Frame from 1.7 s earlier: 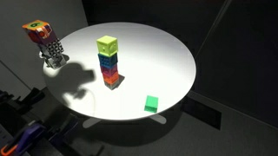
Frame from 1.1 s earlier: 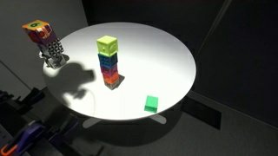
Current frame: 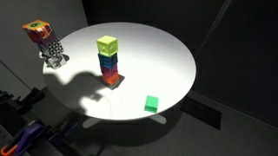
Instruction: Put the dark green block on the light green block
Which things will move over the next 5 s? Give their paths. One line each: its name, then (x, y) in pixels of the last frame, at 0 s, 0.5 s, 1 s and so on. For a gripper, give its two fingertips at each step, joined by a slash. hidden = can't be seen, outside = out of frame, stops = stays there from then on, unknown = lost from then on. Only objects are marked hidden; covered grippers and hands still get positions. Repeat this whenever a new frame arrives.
gripper: outside outside (86, 29)/(58, 19) (104, 46)/(76, 39) (114, 59)/(84, 52) (127, 68)/(97, 61) (134, 77)/(106, 70) (136, 81)/(110, 73) (137, 81)/(110, 72) (136, 85)/(110, 76) (139, 90)/(114, 80)

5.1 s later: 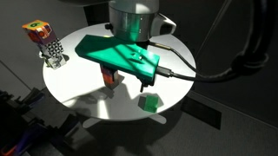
gripper: (140, 90)/(115, 81) (149, 94)/(125, 85) (153, 96)/(131, 87) (157, 97)/(136, 89) (159, 100)/(140, 92) (161, 103)/(142, 96) (162, 104)/(143, 98) (162, 103)/(143, 98) (161, 103)/(144, 98) (158, 104)/(148, 101) (160, 107)/(150, 102)

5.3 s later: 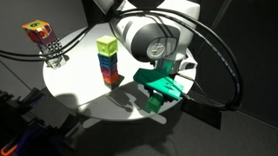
dark green block: (154, 103) (154, 96) (153, 89) (146, 78) (139, 65) (132, 49) (123, 38) (119, 36) (119, 36) (119, 36) (117, 34)
gripper: (162, 104)/(151, 98) (164, 100)/(153, 93) (162, 91)/(151, 84) (154, 81)/(143, 74) (147, 66)/(135, 60) (142, 48)/(129, 43) (130, 38)/(118, 33) (127, 34)/(114, 30) stops

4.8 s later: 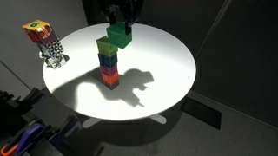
dark green block: (119, 36) (115, 32) (111, 29) (108, 26) (107, 24) (106, 22) (106, 22) (106, 24) (106, 26) (106, 28) (105, 29)
gripper: (127, 34)/(114, 30) (124, 31)/(110, 27) (118, 26)/(105, 22) (116, 24)/(103, 21) (115, 24)/(102, 21) (114, 20)/(102, 18) (114, 20)/(102, 18) (114, 22)/(102, 20) (114, 25)/(102, 22) (113, 26)/(102, 24) (113, 28)/(101, 25)

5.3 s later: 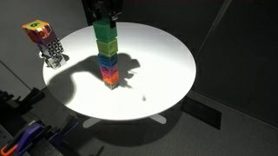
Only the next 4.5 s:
gripper: (113, 28)/(101, 26) (112, 28)/(101, 26) (112, 29)/(100, 27) (112, 30)/(100, 28) (116, 28)/(96, 24) (117, 23)/(96, 20) (116, 14)/(95, 11) outside outside outside

